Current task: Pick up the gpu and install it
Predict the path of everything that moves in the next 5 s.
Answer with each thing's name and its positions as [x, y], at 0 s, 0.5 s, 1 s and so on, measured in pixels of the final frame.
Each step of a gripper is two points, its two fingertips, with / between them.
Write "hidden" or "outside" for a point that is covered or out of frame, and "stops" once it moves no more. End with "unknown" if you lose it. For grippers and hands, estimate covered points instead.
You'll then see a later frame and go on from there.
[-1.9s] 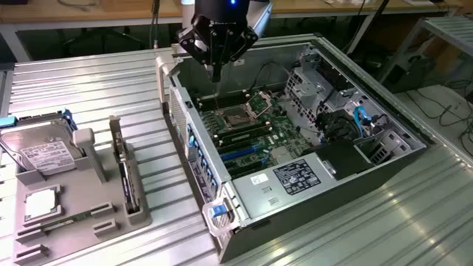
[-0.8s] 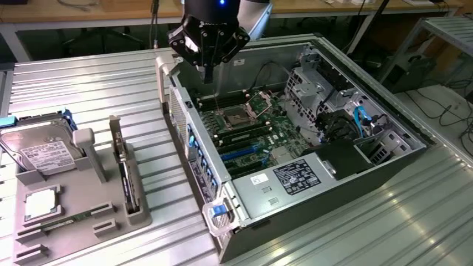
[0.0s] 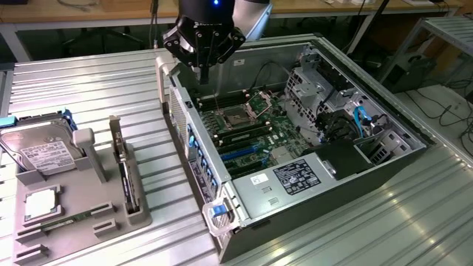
gripper: [203, 81]/[203, 81] [200, 82]/[200, 82] [197, 82]/[196, 82] [194, 83]/[193, 83] [191, 83]/[190, 83] [188, 84]/[188, 84] [186, 84]/[186, 84] [182, 85]/[181, 85] [174, 86]/[173, 86] [171, 87]/[170, 87] [169, 87]/[168, 87]

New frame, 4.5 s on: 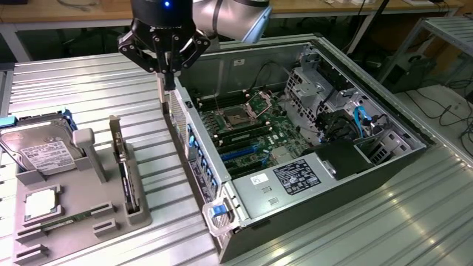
gripper: [171, 87]/[170, 87] [169, 87]/[168, 87] [167, 88]/[166, 88] [164, 88]/[164, 88] [161, 89]/[160, 89] [158, 89]/[157, 89] [155, 90]/[155, 90] [152, 90]/[152, 90] [150, 91]/[149, 91] [147, 91]/[147, 92] [145, 92]/[144, 92]

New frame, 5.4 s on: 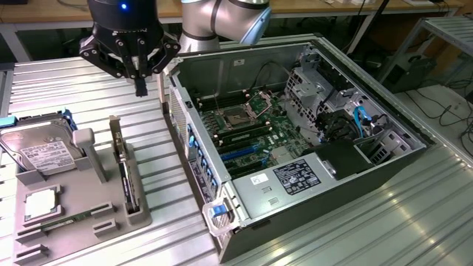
gripper: [143, 93]/[142, 93] [141, 93]/[140, 93] [139, 94]/[138, 94] [136, 95]/[136, 95] [133, 96]/[133, 97] [130, 98]/[130, 98] [127, 99]/[126, 99] [124, 100]/[123, 100] [120, 102]/[120, 102] [117, 103]/[117, 103] [114, 104]/[114, 104]

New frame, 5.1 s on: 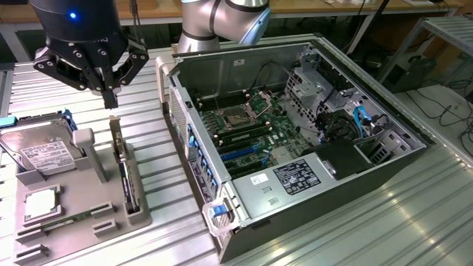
gripper: [113, 104]/[113, 104] [110, 106]/[109, 106] [106, 109]/[106, 109] [104, 114]/[104, 114] [103, 117]/[102, 117] [103, 118]/[102, 118] [103, 119]/[102, 119] [103, 120]/[103, 120] [103, 120]/[103, 120] [108, 120]/[98, 122] [121, 117]/[83, 124]

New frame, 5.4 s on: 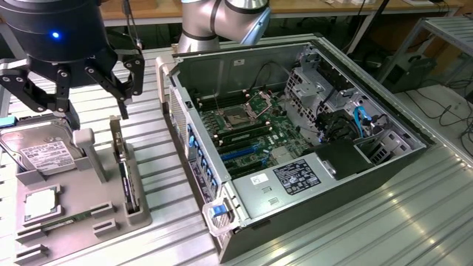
gripper: [123, 116]/[80, 124] [124, 117]/[81, 126] [128, 117]/[86, 126] [129, 118]/[87, 127] [130, 121]/[88, 130] [131, 124]/[90, 134] [131, 125]/[90, 135] stops

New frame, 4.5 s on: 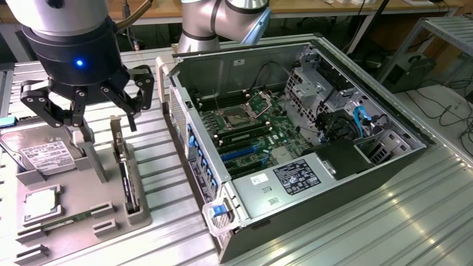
gripper: [132, 128]/[91, 137] [132, 129]/[92, 138] [132, 129]/[92, 138] [132, 130]/[92, 139] [132, 131]/[93, 140] [133, 131]/[93, 141] [133, 133]/[94, 142] [133, 134]/[94, 144] [134, 135]/[95, 145] stops

